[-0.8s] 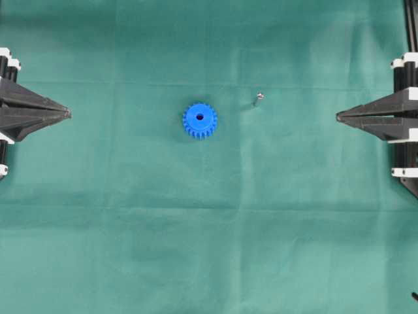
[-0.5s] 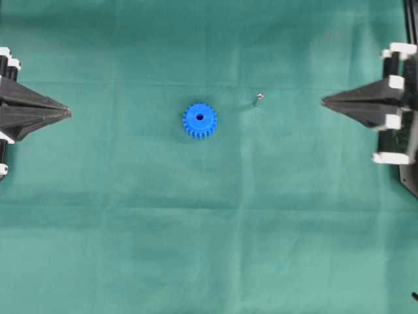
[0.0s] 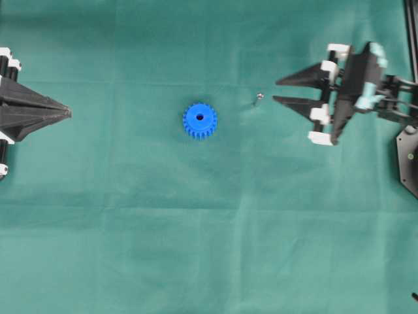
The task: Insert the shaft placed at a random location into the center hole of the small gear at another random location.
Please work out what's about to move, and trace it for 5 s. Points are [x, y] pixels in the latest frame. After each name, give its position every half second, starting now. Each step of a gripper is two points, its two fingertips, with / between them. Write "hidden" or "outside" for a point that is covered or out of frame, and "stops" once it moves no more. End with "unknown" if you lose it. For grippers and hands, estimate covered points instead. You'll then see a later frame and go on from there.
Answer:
small metal shaft: [258, 99] [258, 99] [259, 94] [256, 91] [234, 99] [211, 108] [197, 113] [197, 110] stops
robot's right gripper: [275, 100]/[282, 76] [254, 105]/[264, 80] [258, 98]/[262, 88] [259, 90]/[263, 78] [214, 103]/[217, 92] [196, 110]/[199, 98] [196, 116]/[199, 104] [193, 109]/[196, 97] [194, 111]/[197, 100] [194, 110]/[197, 98] [196, 108]/[199, 97]

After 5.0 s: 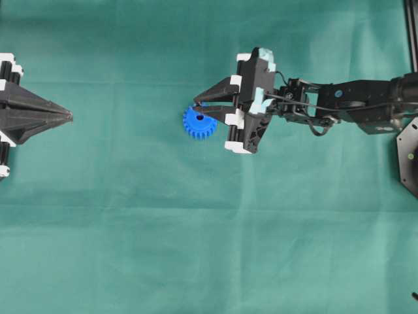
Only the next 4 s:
small metal shaft: [198, 107] [199, 112] [200, 117] stops
robot's right gripper: [196, 108]/[198, 96] [197, 114]/[200, 103] [197, 119]/[200, 108] [198, 121]/[201, 110] [193, 121]/[202, 87] [240, 126]/[247, 90] [298, 130]/[303, 92] stops

